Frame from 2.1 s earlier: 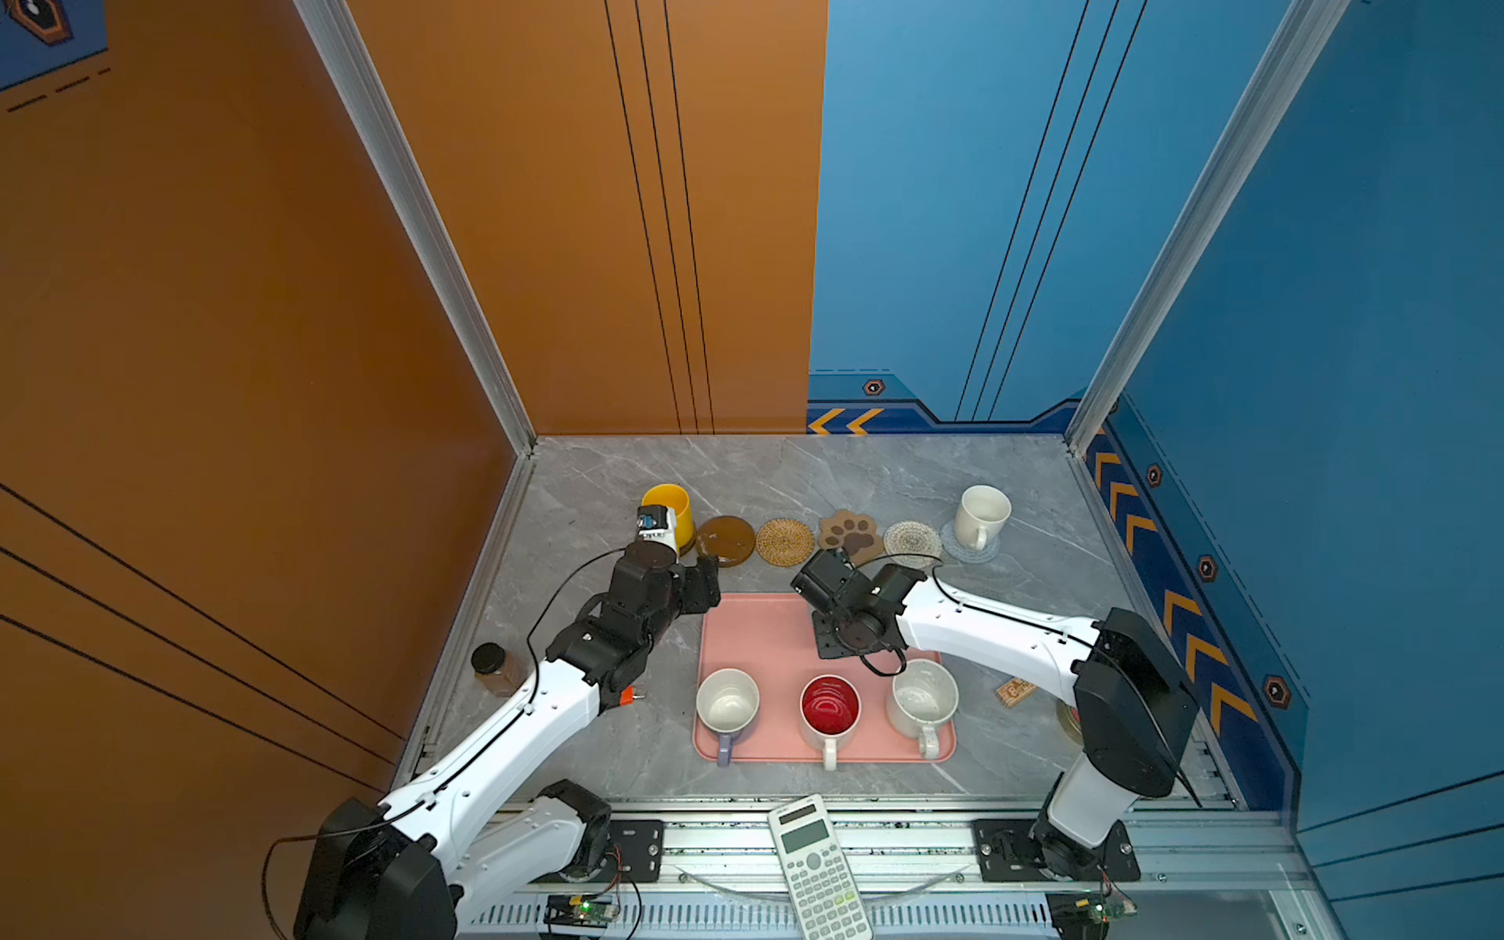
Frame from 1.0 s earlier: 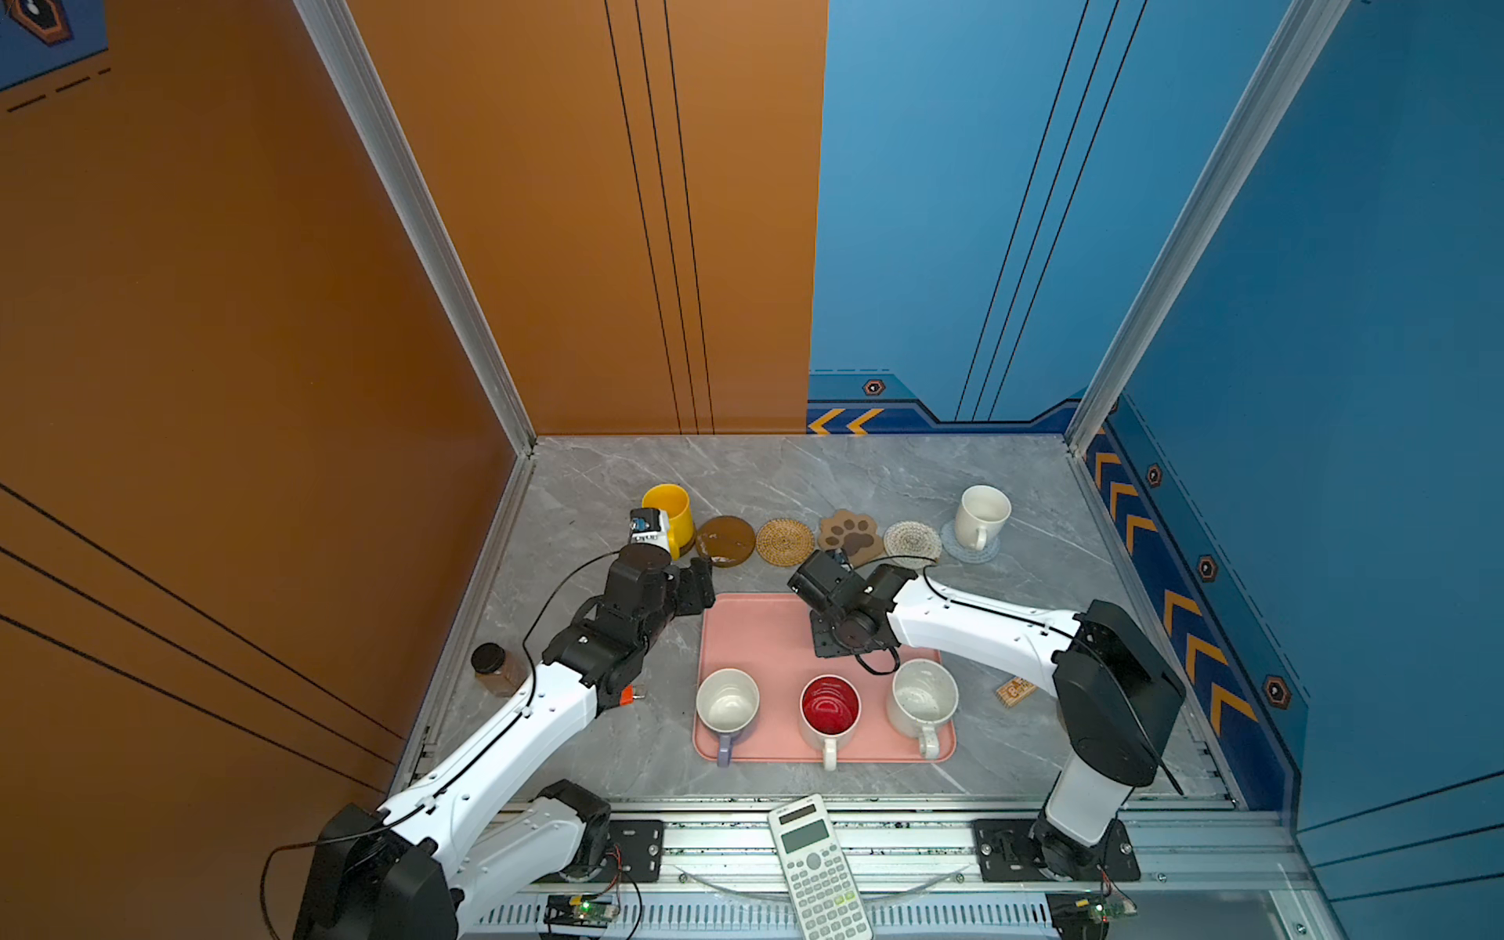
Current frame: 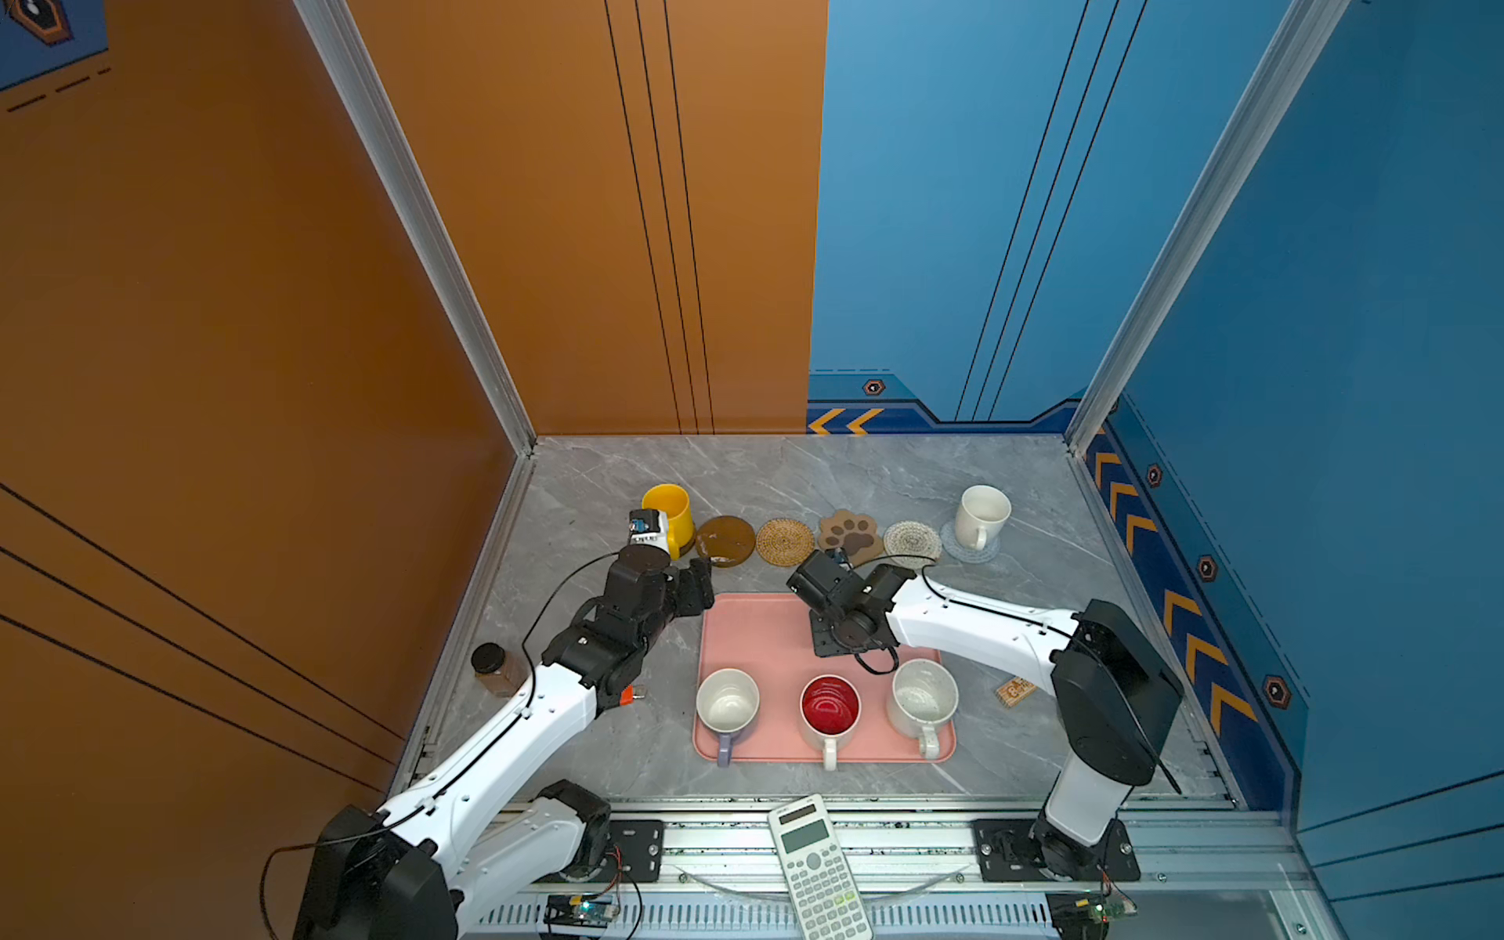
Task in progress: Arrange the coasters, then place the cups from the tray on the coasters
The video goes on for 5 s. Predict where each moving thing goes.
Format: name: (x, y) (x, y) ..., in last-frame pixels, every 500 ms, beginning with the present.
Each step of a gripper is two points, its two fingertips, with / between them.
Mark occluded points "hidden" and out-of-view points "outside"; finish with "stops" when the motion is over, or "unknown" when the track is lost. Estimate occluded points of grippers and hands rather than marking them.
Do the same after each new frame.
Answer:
robot's right gripper: (836, 636)/(841, 635) (837, 636)/(842, 635) (842, 625)/(847, 624) (870, 600)/(875, 600) (911, 563)/(917, 563) (925, 558)/(930, 559) stops

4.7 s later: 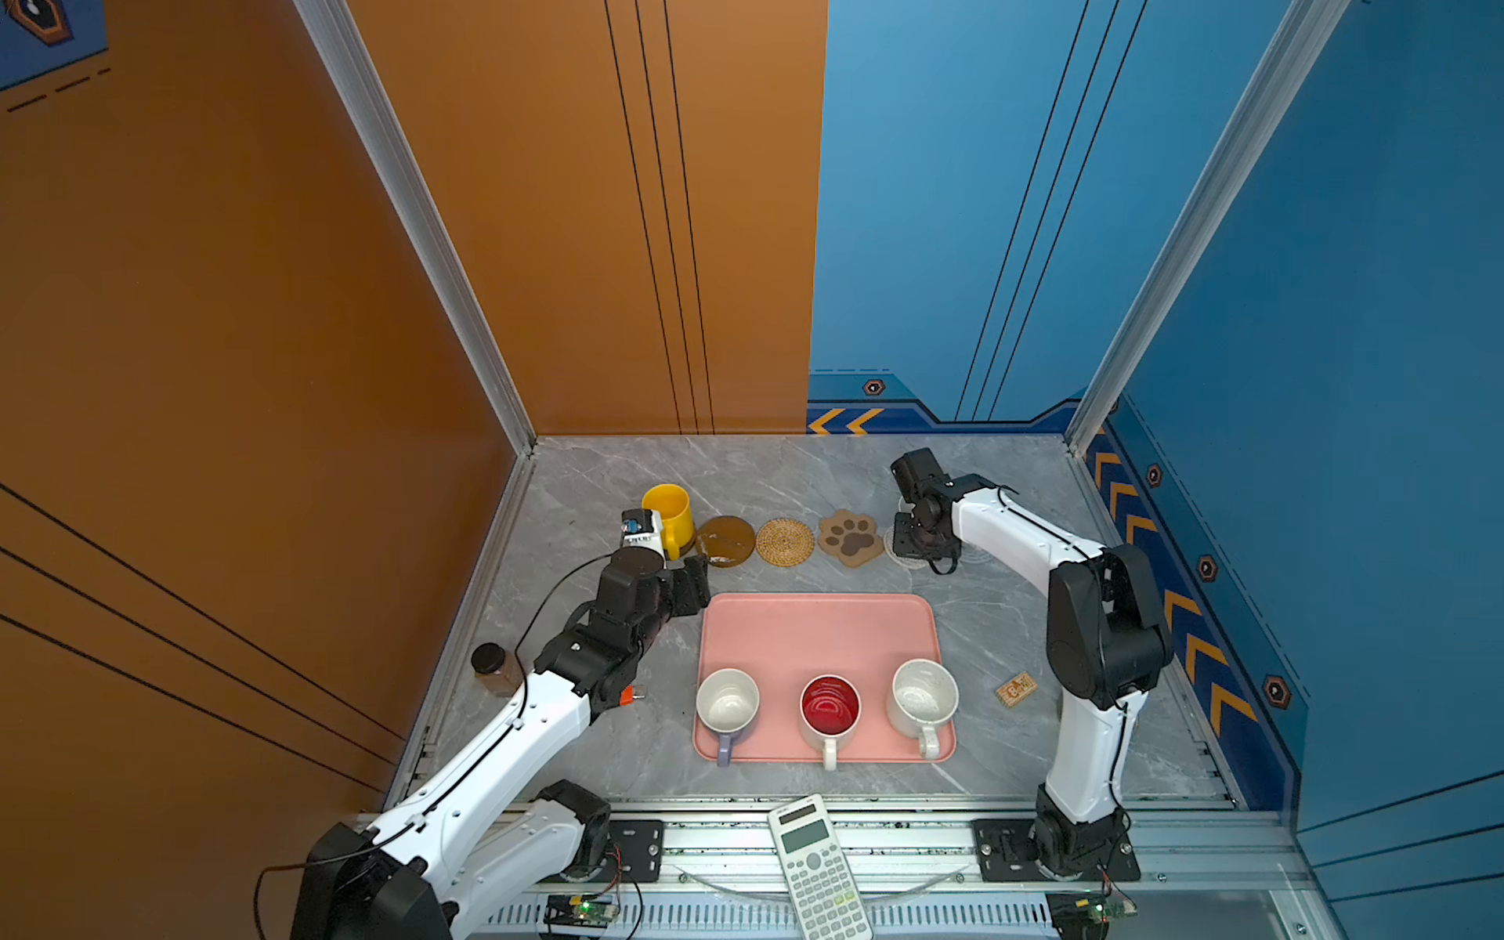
robot's left gripper: (661, 564)/(705, 559) (661, 564)/(704, 559) (660, 563)/(704, 558) (660, 563)/(704, 558) (686, 575)/(731, 579) (710, 659)/(752, 679) (695, 713)/(739, 728) (685, 731)/(733, 741) (692, 736)/(733, 744) (704, 735)/(740, 742) (708, 741)/(735, 748)
robot's right gripper: (917, 548)/(922, 548) (916, 550)/(922, 550) (911, 553)/(927, 554) (911, 536)/(941, 539) (913, 506)/(947, 515) (912, 521)/(948, 531) (932, 530)/(967, 542) (921, 530)/(954, 543) (916, 532)/(949, 545) stops

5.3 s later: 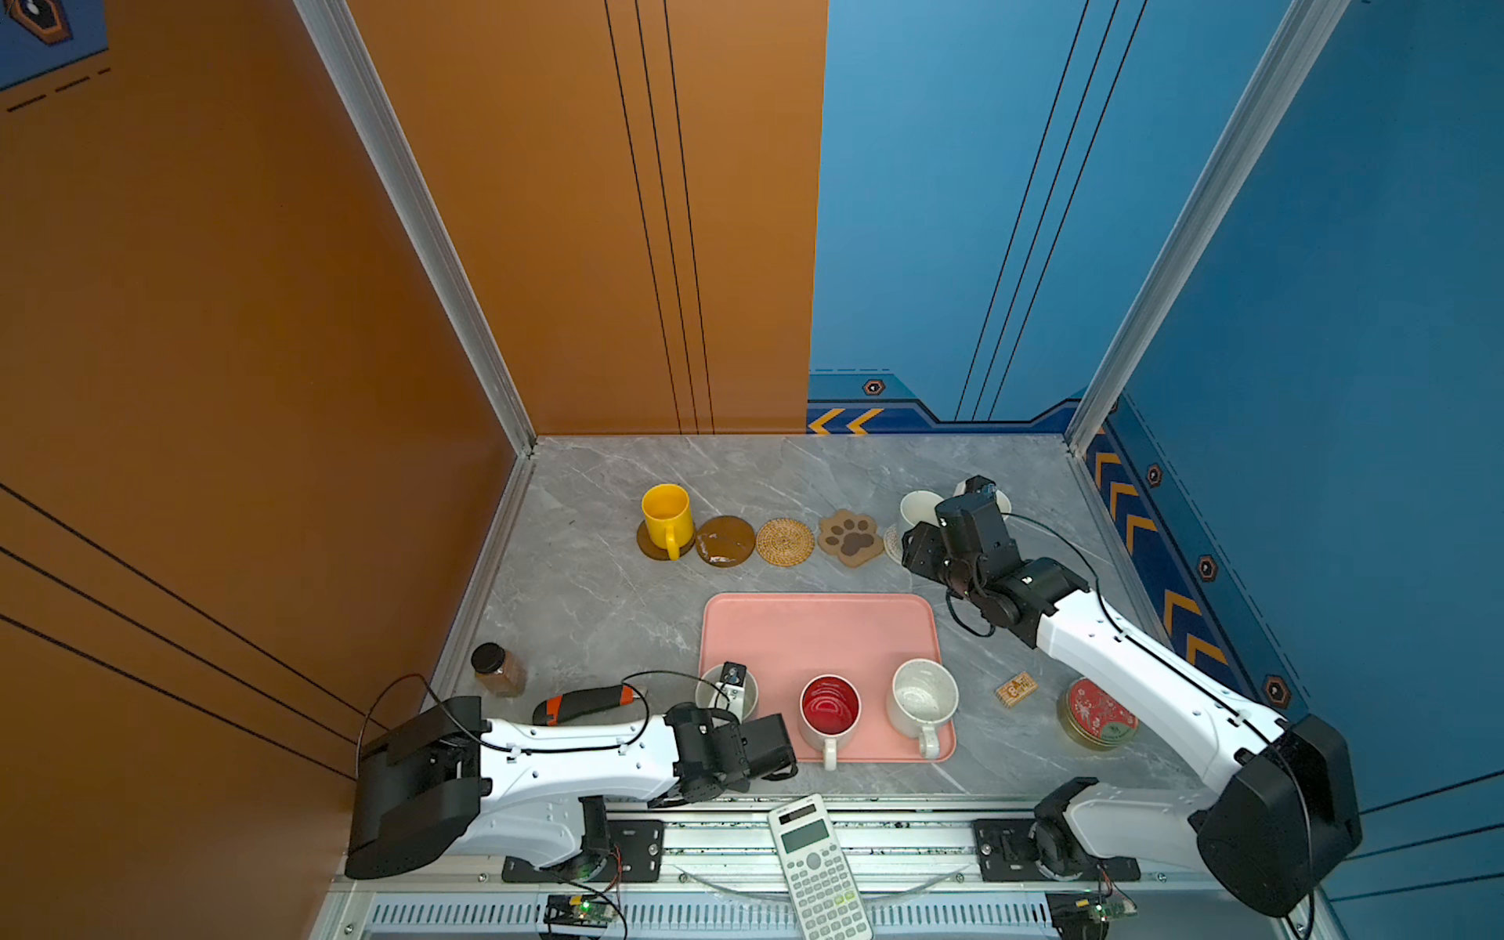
lavender mug with white inside: (729, 707) (731, 701) (733, 692) (735, 680) (732, 684) (729, 689) (729, 691) (727, 690) (724, 686) (729, 642) hidden
robot's left gripper: (713, 744)/(729, 748) (719, 744)/(728, 746) (722, 738)/(731, 740) (724, 724)/(733, 725) (725, 727)/(734, 729) (717, 737)/(734, 740) (715, 731)/(743, 734) (719, 734)/(733, 736) (718, 733)/(727, 734) (726, 700)/(735, 701) (728, 598)/(736, 599)

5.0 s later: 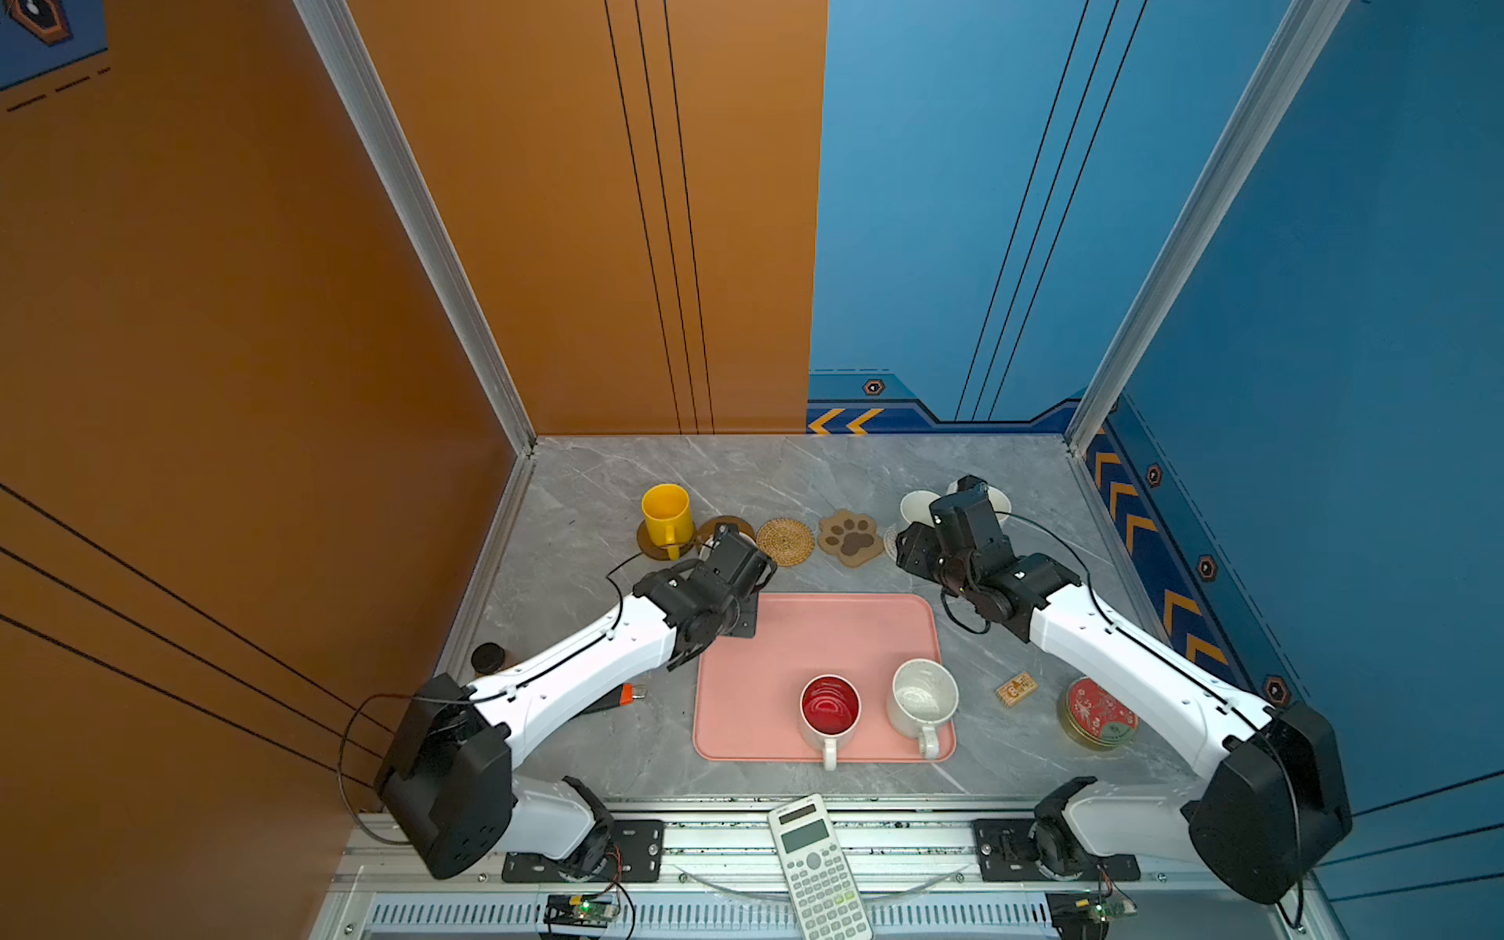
robot's left gripper: (726, 605)/(735, 606) (735, 549)/(743, 549) (731, 543)/(738, 543) (722, 541)/(730, 541) (723, 550)/(731, 550) (722, 555)/(729, 554) (721, 555)/(729, 554) (720, 558)/(728, 558) (715, 557)/(733, 557) (704, 535)/(741, 533) (692, 532)/(742, 530)

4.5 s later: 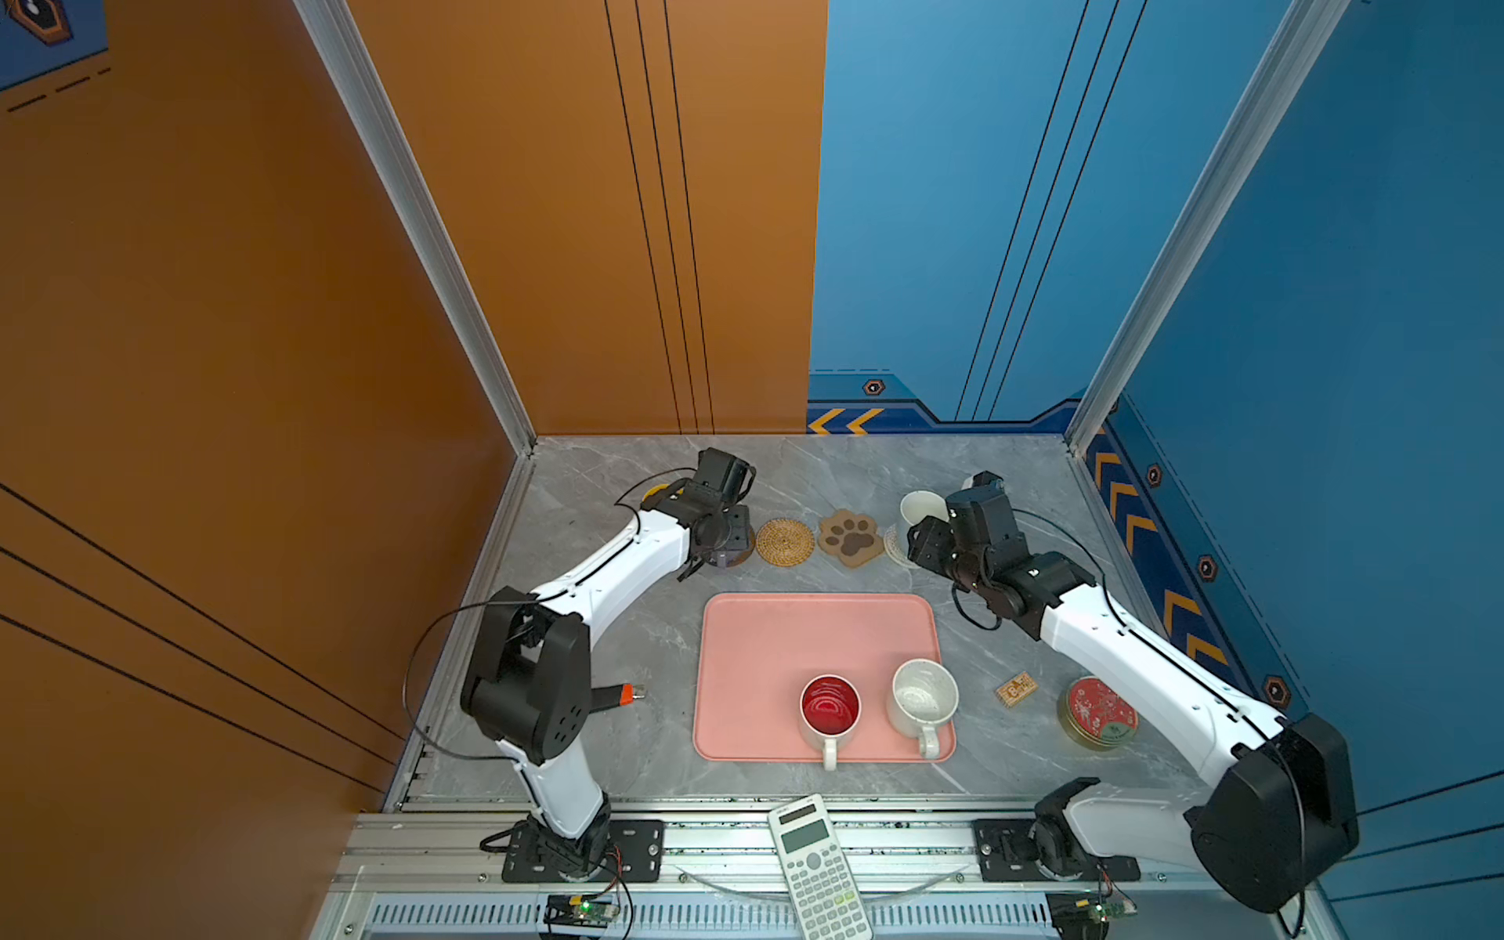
robot's right gripper: (912, 533)/(944, 547) (916, 545)/(953, 553) (931, 651)/(973, 650) (925, 716)/(972, 714) (909, 745)/(956, 743) (912, 739)/(948, 742) (914, 741)/(940, 743) (915, 743)/(934, 744) (921, 743)/(930, 744) (927, 739)/(936, 739) (922, 720)/(931, 720)

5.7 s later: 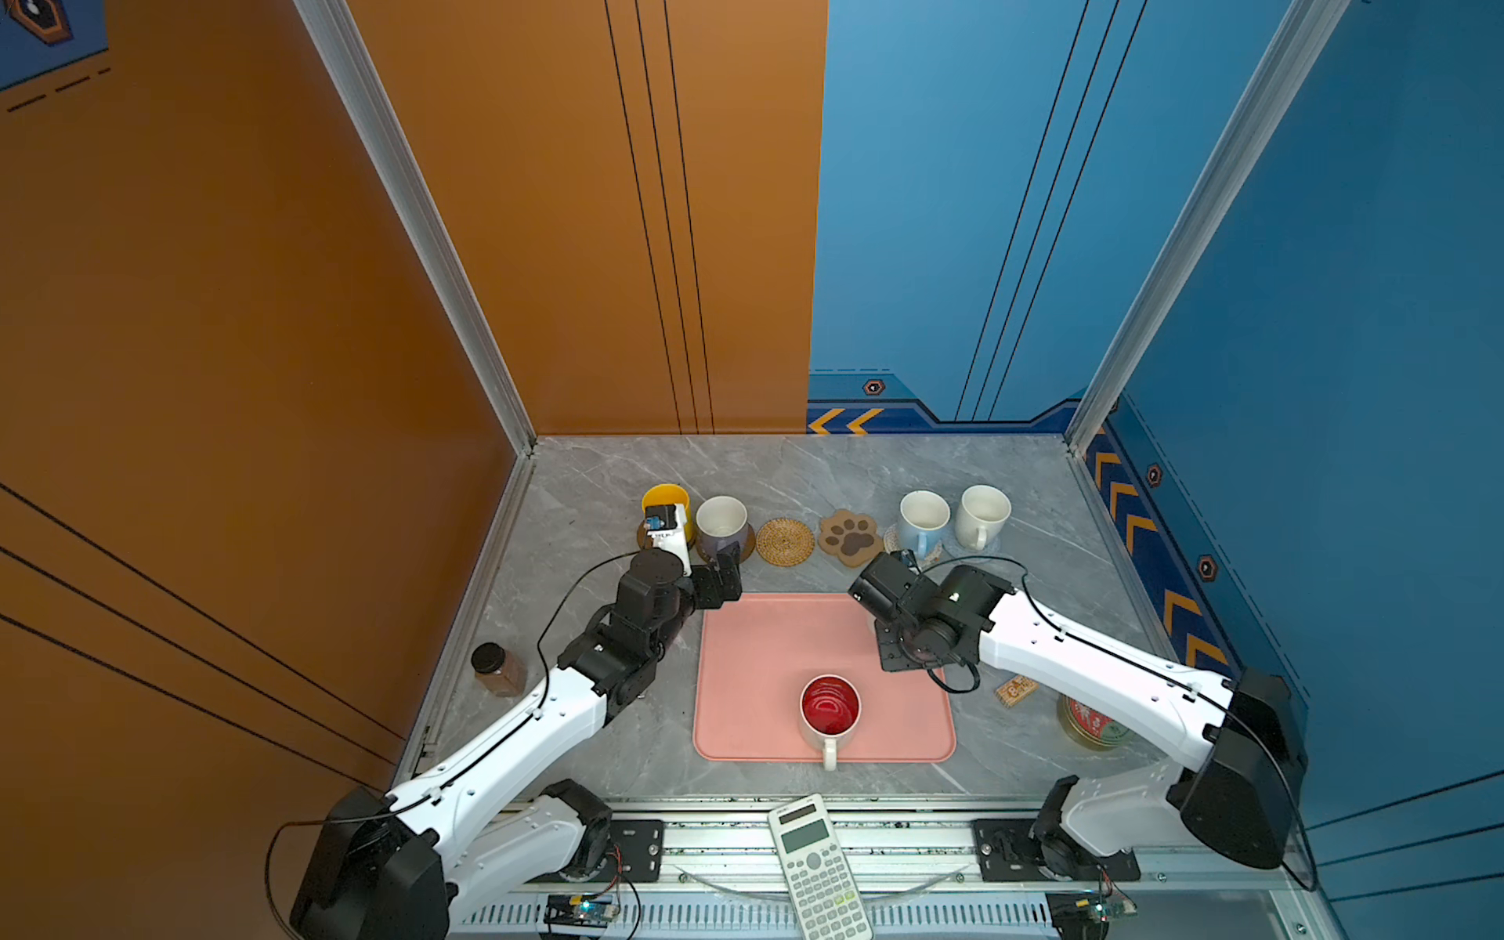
robot's right gripper: (902, 648)/(911, 646) (872, 581)/(880, 579) (858, 548)/(866, 547) (854, 546)/(861, 544) (856, 548)/(864, 547) (855, 550)/(863, 549) (854, 550)/(861, 549) (856, 549)/(863, 548) (855, 550)/(863, 549) (852, 548)/(867, 547) (850, 545)/(879, 543)

